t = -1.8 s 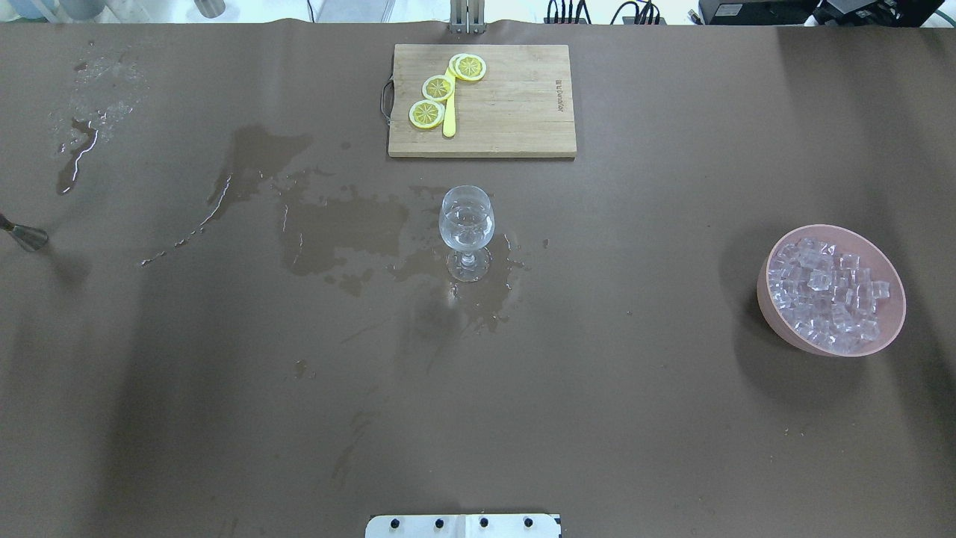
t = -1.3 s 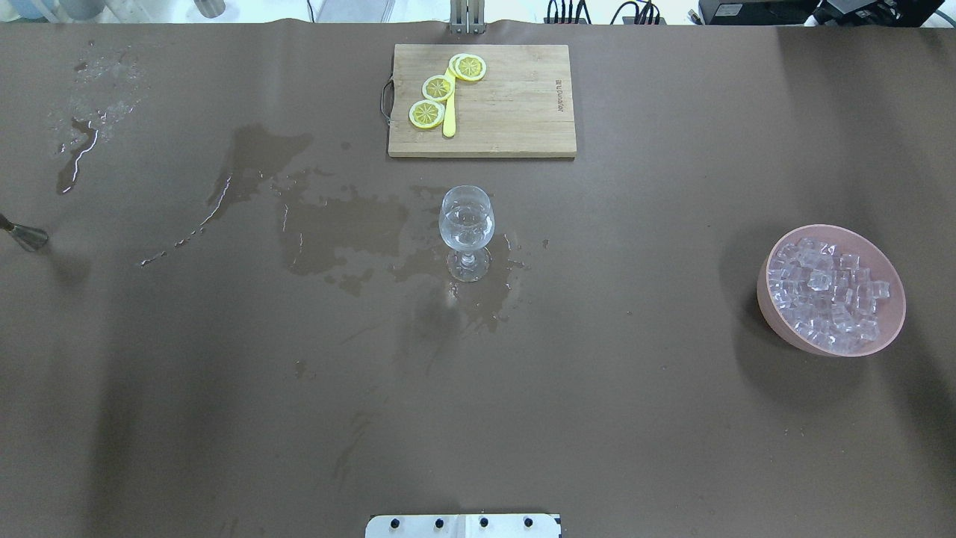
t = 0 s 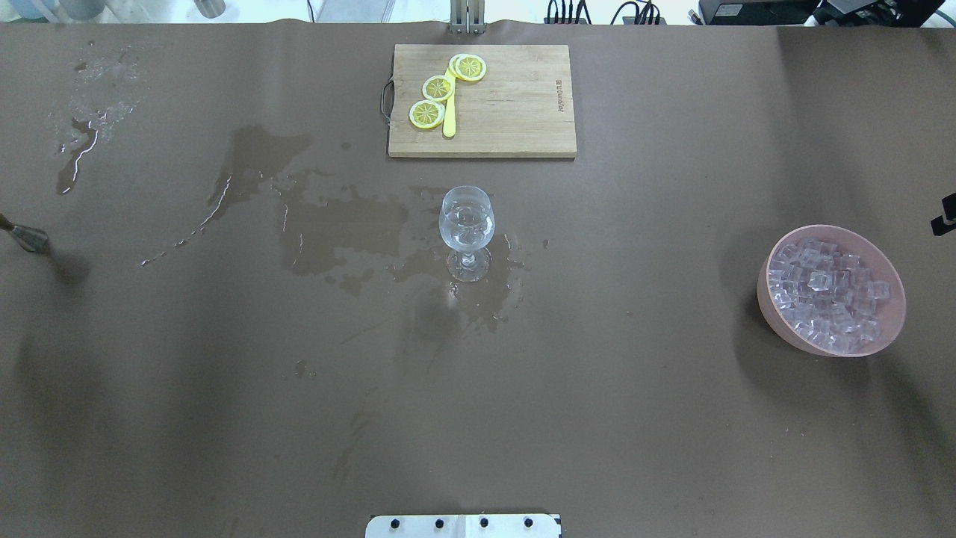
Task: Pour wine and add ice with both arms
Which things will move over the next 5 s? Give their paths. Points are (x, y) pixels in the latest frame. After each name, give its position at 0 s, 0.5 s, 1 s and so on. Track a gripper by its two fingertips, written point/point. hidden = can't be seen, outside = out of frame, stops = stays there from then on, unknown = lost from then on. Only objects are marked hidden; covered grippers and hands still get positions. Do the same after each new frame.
robot's left gripper: outside outside outside outside outside/(2, 260) outside/(19, 254) outside/(24, 259) outside/(28, 265) outside/(29, 262) outside/(24, 245) outside/(32, 240)
robot's right gripper: (934, 229)/outside (873, 246)/(936, 250) (843, 256)/(901, 261) (816, 272)/(868, 277) (800, 273)/(850, 277) (797, 265)/(838, 268) (805, 265)/(840, 268) (802, 265)/(842, 269) (792, 273)/(833, 278) (800, 285)/(827, 288) (811, 292)/(827, 294)

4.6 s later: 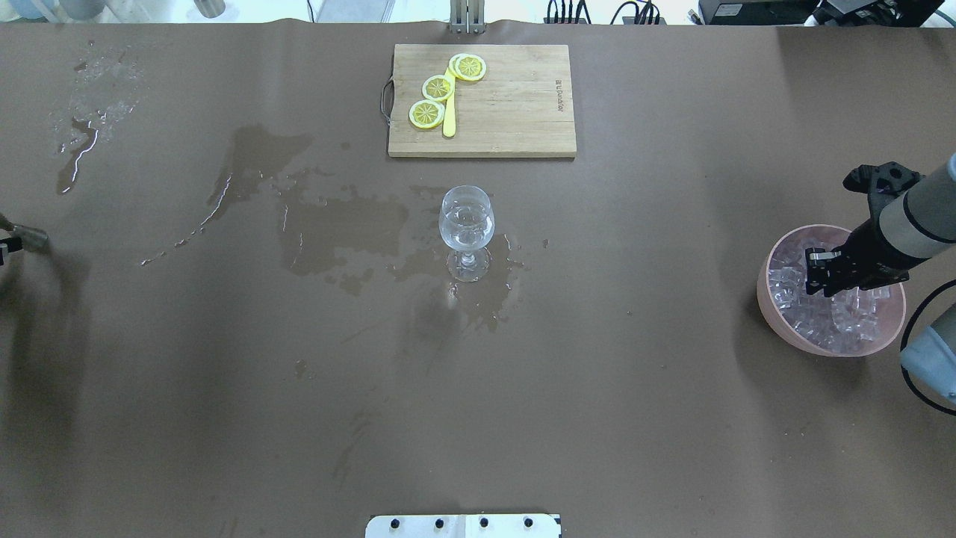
steel jigger: (10, 227) (10, 227) (10, 227) (10, 227) (10, 227) (10, 227) (14, 221) (23, 207) (32, 192) (46, 173) (71, 143)
clear ice cube: (817, 290) (818, 294) (819, 294) (820, 294) (822, 292) (824, 289) (827, 284) (835, 274) (842, 264) (851, 253) (860, 240)
robot's left gripper: outside/(24, 243) outside/(35, 240) outside/(37, 239) outside/(33, 232) (2, 218)/(32, 228) (8, 218)/(31, 227) (16, 214)/(32, 219) (22, 212)/(33, 215) (37, 201)/(47, 205) (68, 174)/(78, 177) (93, 143)/(102, 146)
robot's right gripper: (807, 288)/(826, 290) (809, 292)/(828, 294) (809, 292)/(831, 294) (811, 292)/(830, 294) (808, 287)/(838, 290) (811, 285)/(835, 288) (815, 283)/(830, 285) (824, 274)/(838, 276) (826, 262)/(841, 264) (841, 251)/(857, 253) (849, 236)/(865, 237)

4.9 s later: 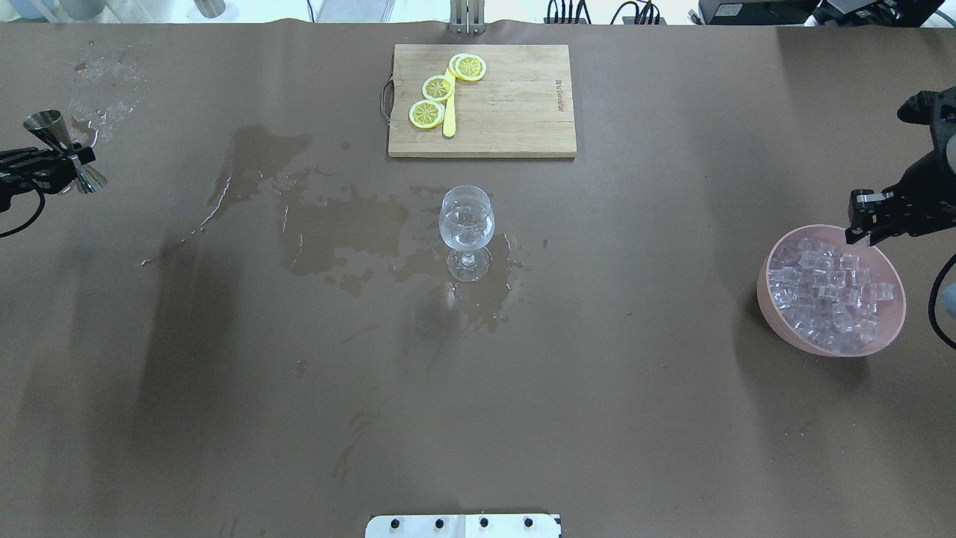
steel jigger: (64, 149) (101, 116) (150, 82) (209, 71) (297, 86) (342, 92) (380, 109) (396, 125) (409, 137) (420, 154) (424, 169)
clear ice cube: (860, 241) (858, 235) (865, 219) (880, 215) (912, 225) (938, 229) stops
robot's left gripper: (88, 149)/(97, 152) (124, 115)/(133, 118) (172, 83)/(181, 86) (227, 69)/(237, 72) (323, 95)/(333, 103) (356, 89)/(367, 99) (387, 105)/(397, 118) (397, 119)/(406, 133) (404, 120)/(411, 134) (418, 134)/(423, 149) (426, 151)/(429, 165)
robot's right gripper: (849, 238)/(865, 240) (846, 232)/(862, 233) (853, 217)/(869, 219) (866, 207)/(882, 210) (905, 221)/(922, 225) (927, 222)/(945, 226) stops

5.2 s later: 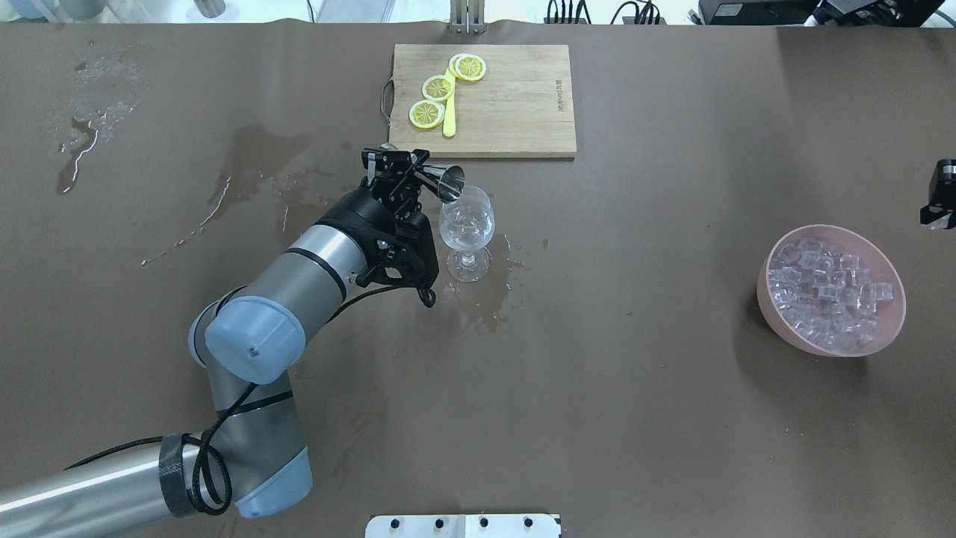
steel jigger: (424, 173) (420, 170) (420, 166) (419, 162) (416, 162) (429, 177) (419, 180) (349, 147) (252, 117) (175, 114) (93, 122)
clear ice cube: (938, 224) (933, 219) (929, 215) (917, 209) (894, 201) (856, 192) (791, 189) (710, 187) (614, 175) (531, 170) (486, 188)
robot's left gripper: (425, 151)/(428, 165) (422, 149)/(423, 163) (422, 142)/(423, 155) (420, 138)/(420, 151) (421, 139)/(419, 152) (433, 160)/(435, 173) (416, 162)/(424, 176) (341, 134)/(353, 145) (253, 106)/(267, 114) (187, 107)/(200, 113) (87, 119)/(100, 123)
robot's right gripper: (924, 217)/(942, 221) (920, 212)/(938, 216) (915, 208)/(933, 212) (912, 207)/(930, 211) (884, 198)/(902, 201) (847, 187)/(865, 189) (776, 185)/(793, 188) (696, 186)/(714, 188) (605, 177)/(622, 178) (519, 172)/(537, 172) (475, 201)/(492, 200)

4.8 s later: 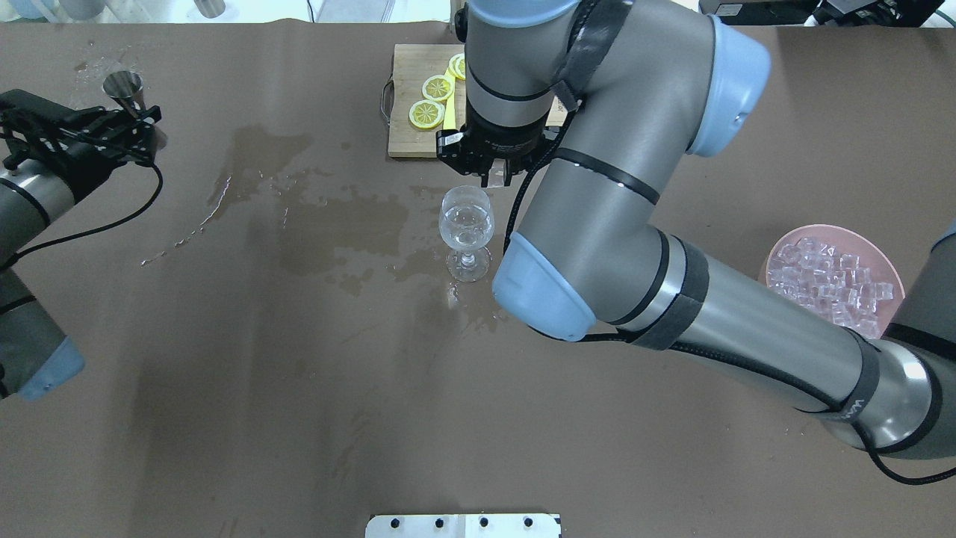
steel jigger: (134, 109) (47, 137) (25, 150) (14, 162) (3, 173) (10, 186) (25, 195) (30, 199) (36, 203) (38, 209) (37, 211)
clear ice cube: (496, 176) (475, 202) (471, 213) (469, 223) stops
robot's left gripper: (143, 107)/(156, 112) (56, 133)/(70, 136) (40, 143)/(53, 146) (21, 154)/(33, 157) (7, 164)/(20, 167) (16, 179)/(29, 181) (37, 192)/(50, 195) (49, 197)/(61, 199) (53, 198)/(65, 201) (46, 194)/(66, 198) (23, 199)/(73, 209)
robot's right gripper: (490, 184)/(507, 183) (467, 208)/(484, 206) (463, 209)/(484, 206) (458, 177)/(501, 173) (593, 153)/(646, 151) (736, 176)/(805, 165) (869, 155)/(936, 142) outside outside outside outside

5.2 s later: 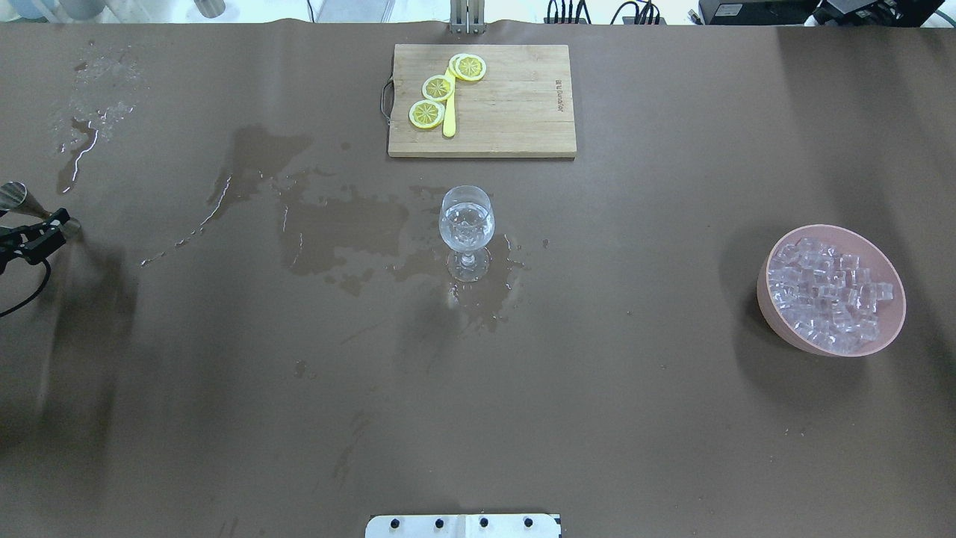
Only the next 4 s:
robot's left gripper: (15, 202)/(68, 213) outside/(31, 236) outside outside outside outside outside outside outside

